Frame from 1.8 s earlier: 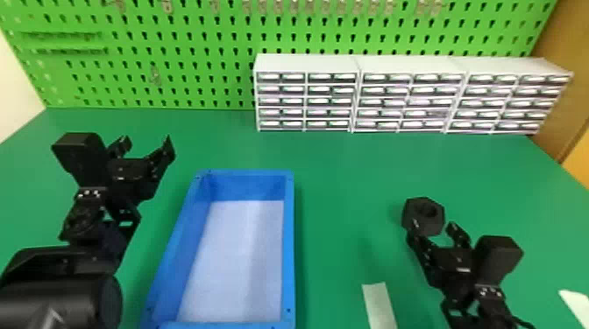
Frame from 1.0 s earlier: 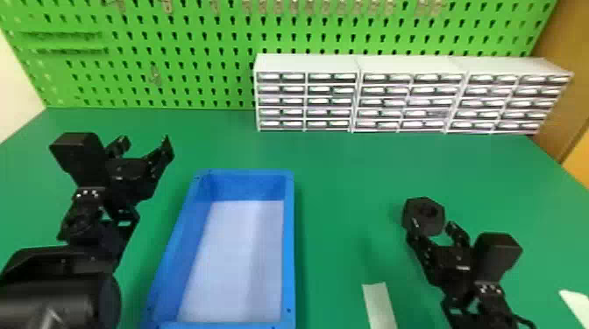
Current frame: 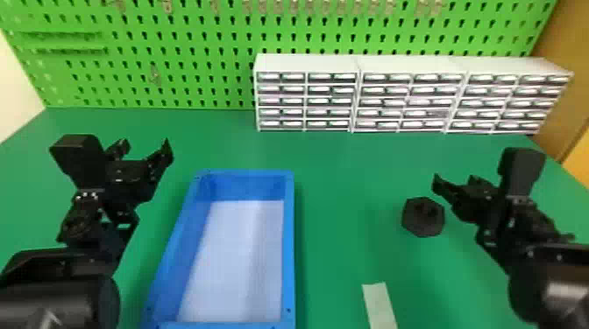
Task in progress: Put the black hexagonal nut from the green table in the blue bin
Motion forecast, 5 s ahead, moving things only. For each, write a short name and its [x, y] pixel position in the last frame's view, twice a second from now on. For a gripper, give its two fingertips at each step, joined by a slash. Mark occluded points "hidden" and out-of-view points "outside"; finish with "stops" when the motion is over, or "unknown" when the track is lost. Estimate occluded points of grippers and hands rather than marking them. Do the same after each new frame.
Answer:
black hexagonal nut: [423, 217] [423, 217] [423, 217] [423, 217] [423, 217] [423, 217] [423, 217] [421, 216] [422, 194] [418, 167] [384, 142]
robot's right gripper: [437, 176]/[468, 178] [443, 164]/[473, 165] [428, 171]/[457, 170] [422, 194]/[447, 192] [428, 204]/[452, 200] [423, 208]/[447, 204] [423, 212]/[441, 208] [428, 212]/[436, 211] [431, 200]/[440, 199] [429, 160]/[438, 158] [391, 132]/[399, 130]

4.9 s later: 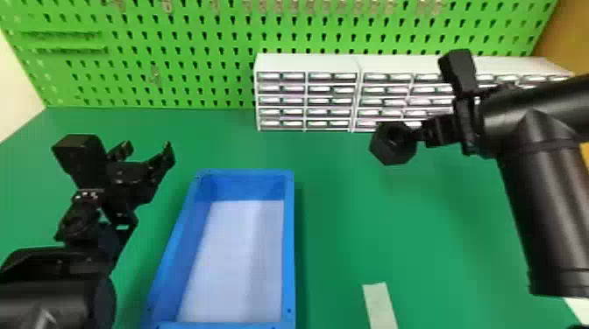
black hexagonal nut: [393, 143] [347, 139] [303, 140] [268, 166] [237, 194] [224, 223] [224, 237] [223, 245] stops
robot's right gripper: [399, 137]/[408, 135] [354, 124]/[362, 121] [304, 131]/[311, 126] [270, 152]/[277, 145] [238, 184]/[244, 176] [226, 214]/[232, 205] [227, 228]/[233, 218] [226, 235]/[239, 213] [226, 237]/[244, 207] [222, 207]/[241, 177] [272, 138]/[297, 117]

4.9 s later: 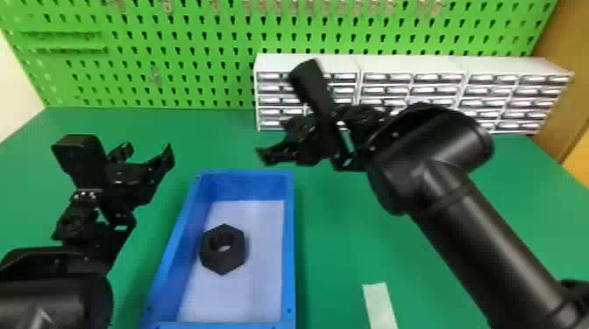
robot's left gripper: [136, 144]/[171, 146] [135, 143]/[170, 144] [135, 142]/[170, 144] [134, 143]/[169, 144] [139, 139]/[173, 140] [150, 139]/[184, 141] [159, 143]/[192, 145] [159, 141]/[192, 143] [165, 138]/[198, 140] [171, 141]/[204, 144] [171, 130]/[203, 133]
robot's right gripper: [259, 148]/[283, 126] [310, 122]/[337, 106] [351, 110]/[382, 99] [375, 109]/[409, 103] [388, 126]/[423, 123] [405, 146]/[441, 144] [412, 152]/[449, 152] [408, 151]/[445, 150] [408, 155]/[445, 154] [408, 152]/[445, 151] [405, 151]/[442, 150]

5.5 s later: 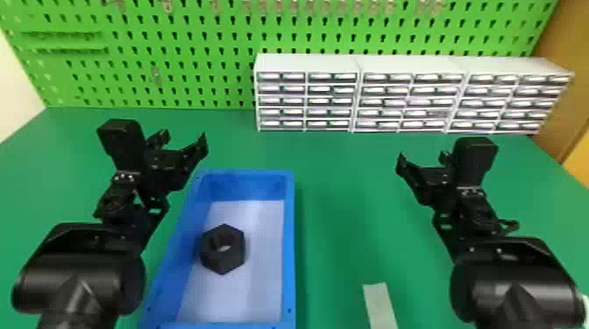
robot's left gripper: [172, 132]/[205, 135] [172, 130]/[204, 133] [157, 123]/[191, 125] [159, 129]/[193, 131] [156, 130]/[190, 132] [156, 133]/[190, 135] stops

